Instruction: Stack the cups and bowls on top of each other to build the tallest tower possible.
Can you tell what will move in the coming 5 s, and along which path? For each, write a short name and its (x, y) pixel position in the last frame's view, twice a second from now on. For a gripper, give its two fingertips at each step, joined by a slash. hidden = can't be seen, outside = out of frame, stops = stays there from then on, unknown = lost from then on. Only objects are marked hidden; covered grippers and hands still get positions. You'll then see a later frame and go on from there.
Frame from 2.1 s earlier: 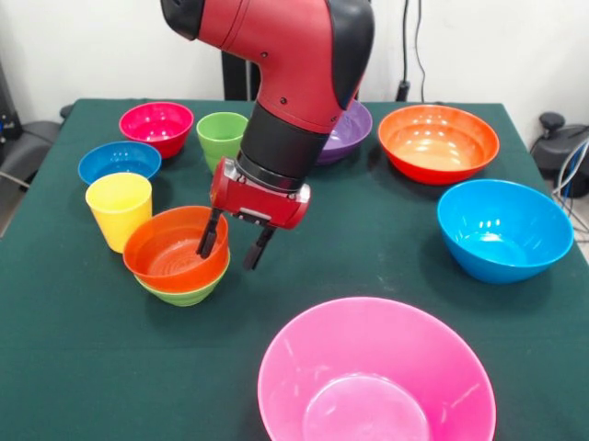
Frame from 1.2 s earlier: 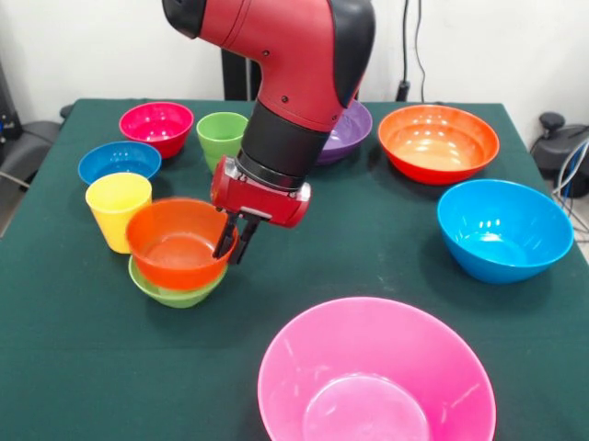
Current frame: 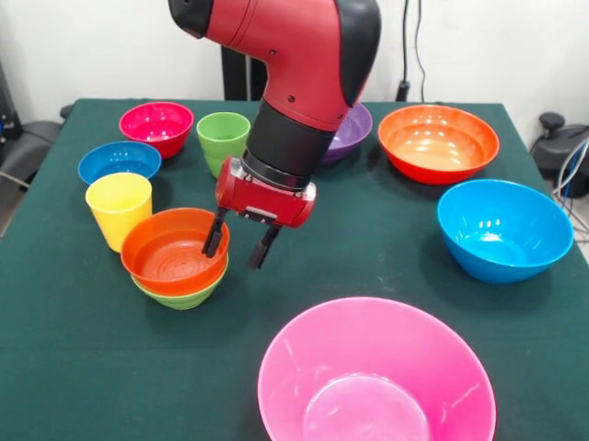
gripper: (253, 276)/(219, 267) (252, 273)/(217, 264) (231, 263)/(230, 263) (229, 261)/(229, 261) (229, 262)/(229, 262) (229, 262)/(229, 262) (228, 261)/(228, 261) (228, 260)/(228, 260) (236, 253)/(236, 253) (253, 243)/(253, 243) (307, 230)/(307, 230)

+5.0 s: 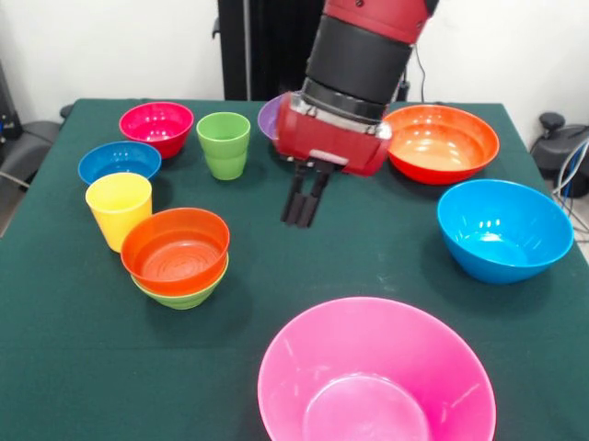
gripper: (307, 230)/(307, 230) (338, 226)/(338, 226) (322, 234)/(322, 234) (359, 243)/(359, 243) (437, 231)/(437, 231) (526, 213)/(519, 214) (586, 198)/(544, 208) (577, 200)/(535, 210) (540, 207)/(500, 216) (488, 217)/(449, 225) (455, 226)/(417, 234)

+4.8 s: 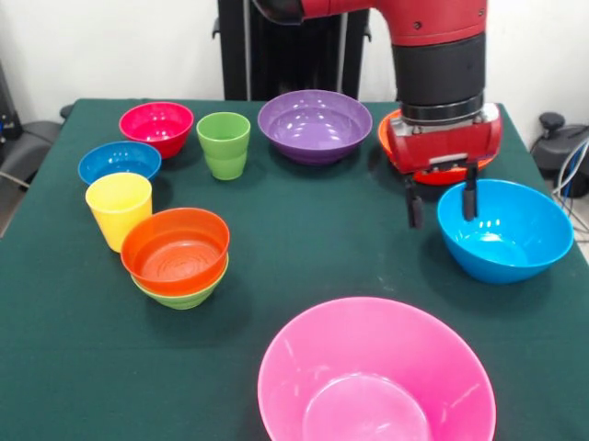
large blue bowl: (503, 231) (503, 231) (513, 227) (516, 225) (515, 224) (515, 224) (515, 224) (513, 224) (503, 223) (484, 221) (467, 221)
gripper: (478, 219)/(438, 226) (450, 229)/(414, 237) (449, 236)/(415, 244) (473, 232)/(439, 242) (501, 213)/(467, 224) (508, 203)/(474, 215) (511, 204)/(478, 216) (513, 208)/(482, 220) (498, 210)/(469, 221) (479, 219)/(451, 229) (461, 222)/(432, 232)

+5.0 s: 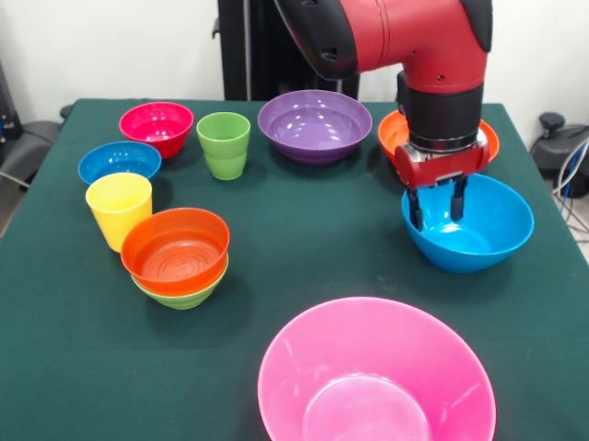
large blue bowl: (467, 221) (454, 223) (454, 223) (454, 223) (454, 223) (454, 223) (454, 223) (454, 223) (456, 230) (446, 233) (433, 206)
gripper: (460, 222)/(430, 231) (445, 220)/(413, 228) (429, 215)/(394, 221) (429, 210)/(394, 216) (428, 212)/(394, 218) (428, 219)/(395, 226) (425, 231)/(394, 238) (423, 236)/(392, 243) (411, 240)/(411, 240) (397, 239)/(397, 239) (378, 210)/(378, 210)

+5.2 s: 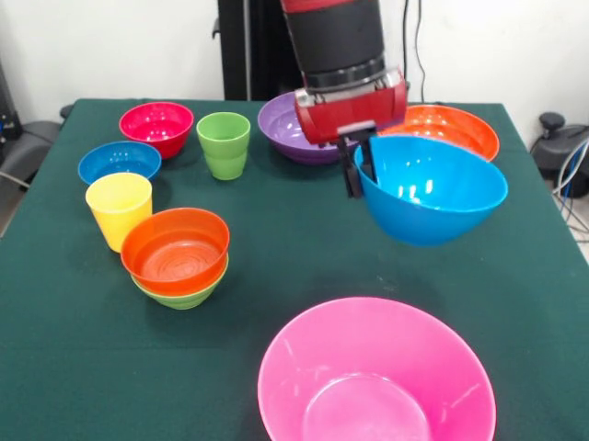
large blue bowl: (429, 188) (445, 150) (457, 113) (439, 95) (358, 99) (319, 119) (307, 142) (298, 166) (283, 180) (258, 186) (230, 183)
gripper: (373, 194)/(373, 194) (384, 154)/(384, 154) (401, 125)/(401, 125) (371, 113)/(371, 113) (292, 126)/(292, 126) (259, 145)/(259, 145) (243, 168)/(243, 168) (239, 193)/(239, 193) (228, 214)/(228, 214) (202, 217)/(202, 217) (177, 215)/(177, 215)

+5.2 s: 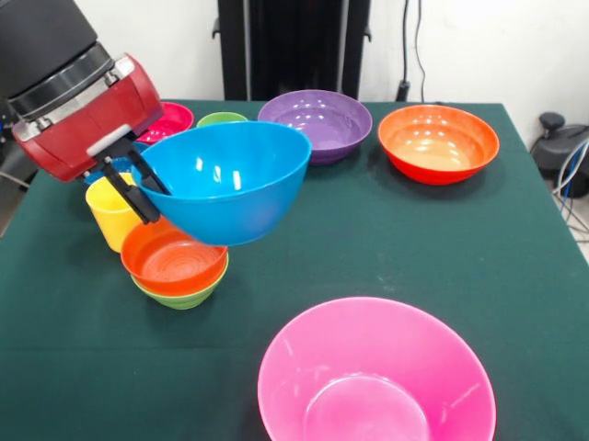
large blue bowl: (222, 182) (206, 190) (194, 207) (173, 227) (167, 227) (188, 205) (204, 183) (203, 189) (203, 191) (201, 192) (196, 193)
gripper: (166, 217)/(166, 217) (150, 226)/(150, 226) (139, 247)/(139, 247) (116, 264)/(116, 264) (116, 260)/(116, 260) (150, 226)/(150, 226) (161, 218)/(161, 218) (158, 226)/(158, 226) (156, 226)/(156, 226) (151, 228)/(151, 228) (146, 224)/(146, 224)

